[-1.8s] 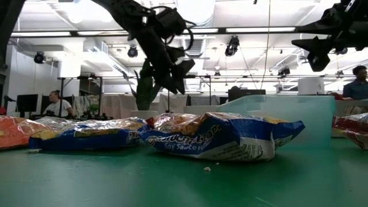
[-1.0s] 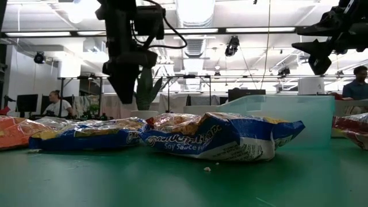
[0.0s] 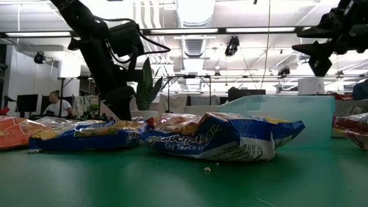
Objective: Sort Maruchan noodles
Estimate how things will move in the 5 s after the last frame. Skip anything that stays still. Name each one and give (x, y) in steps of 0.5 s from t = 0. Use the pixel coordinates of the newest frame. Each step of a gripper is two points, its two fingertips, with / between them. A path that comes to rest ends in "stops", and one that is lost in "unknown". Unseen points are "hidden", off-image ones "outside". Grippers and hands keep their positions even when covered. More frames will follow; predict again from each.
blue and white noodle packet: (119, 127) (133, 118) (202, 53) (222, 83) hidden hidden hidden hidden hidden hidden hidden
robot's left gripper: (126, 123)/(129, 126) (141, 111)/(141, 111) (193, 52)/(193, 52) (214, 77)/(214, 77) (212, 92)/(212, 92) (200, 100)/(202, 101) (208, 88)/(214, 89) (202, 108)/(206, 110) (215, 62)/(217, 62) (208, 54)/(208, 53) (179, 68)/(177, 66)
robot's right gripper: (295, 42)/(292, 52) (295, 42)/(292, 52) (295, 42)/(292, 52) (295, 42)/(292, 52) (295, 42)/(292, 52) (295, 42)/(292, 52) (295, 42)/(292, 52) (295, 42)/(292, 52) (293, 31)/(290, 42) (285, 20)/(282, 31) (270, 8)/(267, 19)

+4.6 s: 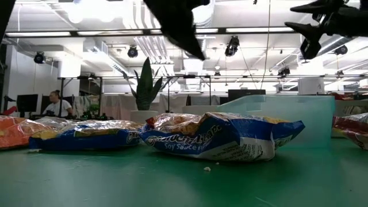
red noodle packet: (177, 125) (177, 125) (177, 125) (177, 125) (177, 125) (177, 125) (176, 126) (169, 127) (169, 127) (171, 124) (172, 122)
robot's left gripper: (201, 59)/(201, 58) (174, 69)/(172, 67) (168, 77)/(165, 75) (169, 78)/(167, 75) (180, 94)/(180, 92) (180, 102)/(180, 100) (160, 124)/(161, 124) (162, 108)/(163, 108) (156, 130)/(157, 131) (145, 140)/(146, 140) (148, 137)/(149, 137)
robot's right gripper: (282, 20)/(279, 31) (267, 7)/(264, 18) (247, 6)/(244, 17) (224, 16)/(222, 28) (204, 40)/(202, 51) (200, 71)/(199, 80) (200, 85)/(199, 94) (182, 95)/(185, 102) (191, 97)/(198, 105) (179, 110)/(189, 118) (161, 114)/(168, 127)

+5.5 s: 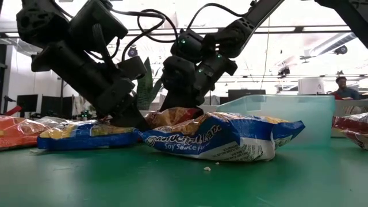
red noodle packet: (172, 121) (166, 118) (175, 84) (215, 49) (285, 62) (303, 76) (302, 99) (300, 108) (298, 108) (299, 107) (307, 107)
robot's left gripper: (150, 135)/(151, 136) (151, 116)/(152, 115) (149, 41)/(149, 38) (155, 9)/(155, 8) (157, 28)/(157, 27) (157, 31)/(157, 31) (157, 35)/(157, 35) (157, 35)/(157, 33) (156, 32)/(156, 30) stops
robot's right gripper: (159, 120)/(163, 127) (160, 116)/(161, 117) (171, 67)/(171, 69) (213, 33)/(213, 34) (282, 51)/(283, 51) (299, 66)/(300, 66) (297, 95)/(297, 95) (291, 106)/(291, 105) (286, 105)/(289, 103) (280, 95)/(284, 94) (273, 74)/(278, 74)

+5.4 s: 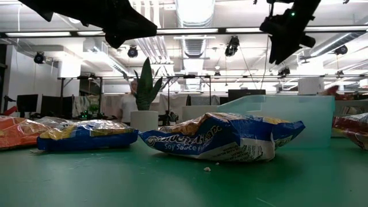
orange noodle packet: hidden hidden hidden hidden hidden hidden (105, 129) (118, 130) (128, 129) (158, 128) (158, 130)
blue and yellow noodle packet: (88, 136) (88, 136) (88, 136) (88, 136) (88, 136) (88, 136) (88, 136) (88, 136) (88, 136) (85, 136) (78, 136)
robot's left gripper: (155, 32)/(155, 29) (155, 32)/(155, 29) (141, 64)/(143, 62) (107, 95)/(111, 95) (105, 99)/(109, 99) (94, 121)/(98, 123) (101, 132)/(105, 133) (125, 114)/(128, 115) (115, 119)/(118, 121) (146, 123)/(146, 123) (133, 120)/(132, 120)
robot's right gripper: (272, 60)/(276, 61) (272, 62)/(277, 63) (267, 66)/(271, 67) (253, 66)/(257, 68) (252, 66)/(256, 69) (252, 66)/(256, 69) (252, 66)/(256, 69) (252, 66)/(256, 69) (253, 68)/(257, 71) (254, 71)/(258, 74) (222, 59)/(225, 66)

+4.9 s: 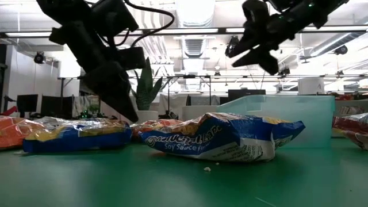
orange noodle packet: (158, 130) (158, 130) (159, 129) (160, 129) (160, 129) (160, 129) (158, 127) (151, 121) (149, 114) (146, 107) (194, 54)
robot's left gripper: (136, 120)/(135, 120) (130, 127)/(130, 128) (124, 134)/(124, 134) (125, 133)/(125, 134) (126, 133)/(127, 133) (126, 133)/(127, 133) (128, 138)/(129, 138) (131, 135)/(132, 135) (131, 131)/(131, 131) (129, 97)/(129, 95) (139, 53)/(139, 49)
robot's right gripper: (229, 56)/(232, 63) (197, 72)/(201, 78) (182, 95)/(187, 99) (170, 102)/(175, 105) (178, 104)/(181, 106) (165, 112)/(179, 119) (141, 115)/(157, 131) (139, 113)/(152, 126) (146, 117)/(151, 122) (149, 97)/(153, 102) (194, 43)/(195, 48)

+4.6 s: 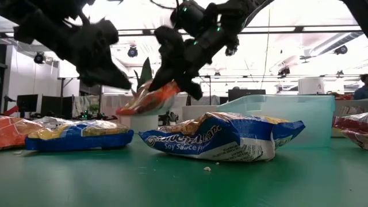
orange noodle packet: (149, 99) (205, 43) (268, 70) (271, 84) (271, 92) (271, 88) (270, 98) (270, 108) (270, 108) (268, 109) (264, 110)
translucent teal bin: (277, 121) (277, 121) (277, 121) (276, 121) (270, 121) (265, 121) stops
robot's left gripper: (130, 87)/(130, 85) (140, 51)/(140, 47) (144, 56)/(144, 52) (155, 50)/(155, 46) (169, 47)/(170, 44) (191, 59)/(192, 57) (195, 69)/(196, 68) (197, 71)/(198, 69) (211, 88)/(213, 87) stops
robot's right gripper: (152, 90)/(156, 95) (210, 33)/(210, 39) (273, 60)/(266, 62) (285, 78)/(274, 78) (289, 99)/(278, 97) (284, 70)/(268, 71) (274, 42)/(263, 47) (247, 78)/(247, 78) (243, 79)/(243, 79) (246, 81)/(246, 81) (240, 75)/(240, 75)

